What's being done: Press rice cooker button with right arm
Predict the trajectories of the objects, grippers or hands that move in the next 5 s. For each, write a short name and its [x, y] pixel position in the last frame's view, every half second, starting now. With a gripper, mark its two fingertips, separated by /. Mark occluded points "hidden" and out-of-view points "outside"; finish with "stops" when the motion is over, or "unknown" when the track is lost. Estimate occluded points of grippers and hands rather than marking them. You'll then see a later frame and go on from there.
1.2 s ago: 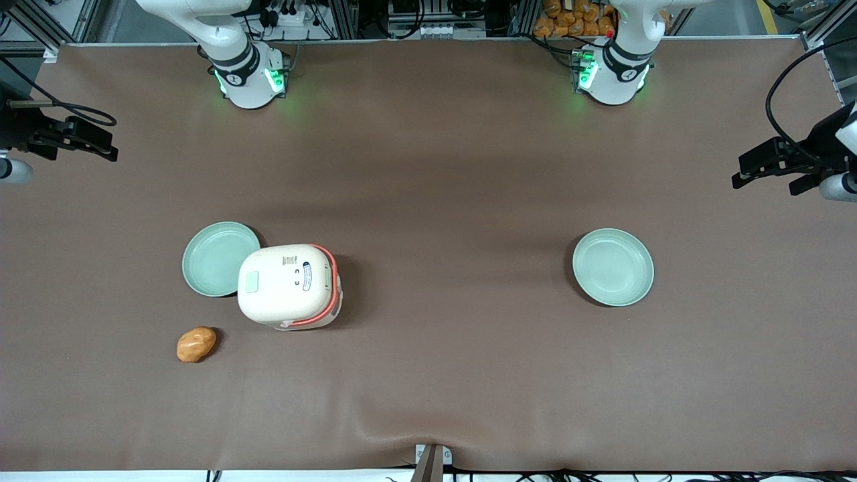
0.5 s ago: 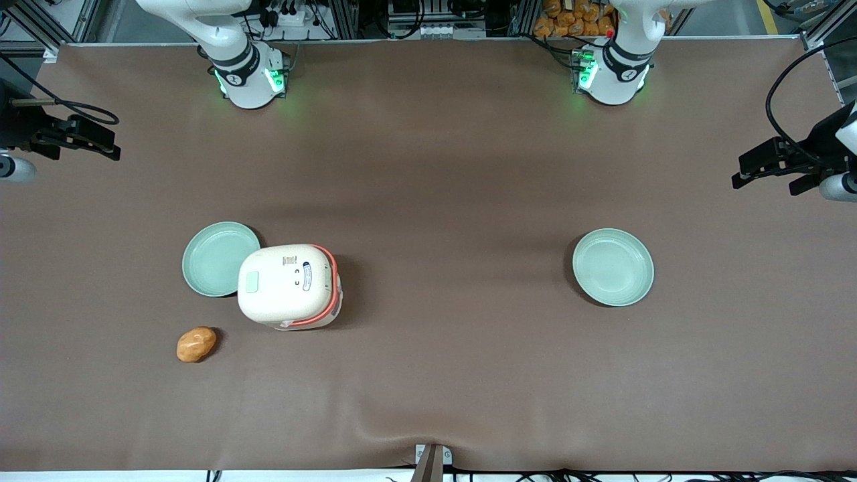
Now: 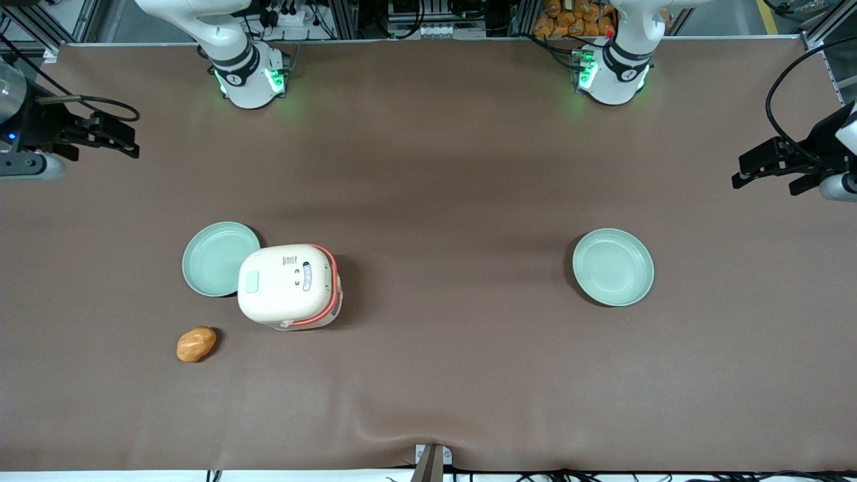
gripper: [83, 157]/[138, 154] [136, 200]/[188, 194] [204, 243]/[231, 239] [239, 264]/[240, 264] [251, 278]/[251, 278] [253, 279]/[253, 279] [255, 281]/[255, 281] [253, 284]/[255, 283] [241, 281]/[251, 279] [213, 260]/[235, 255] [148, 219]/[200, 207]

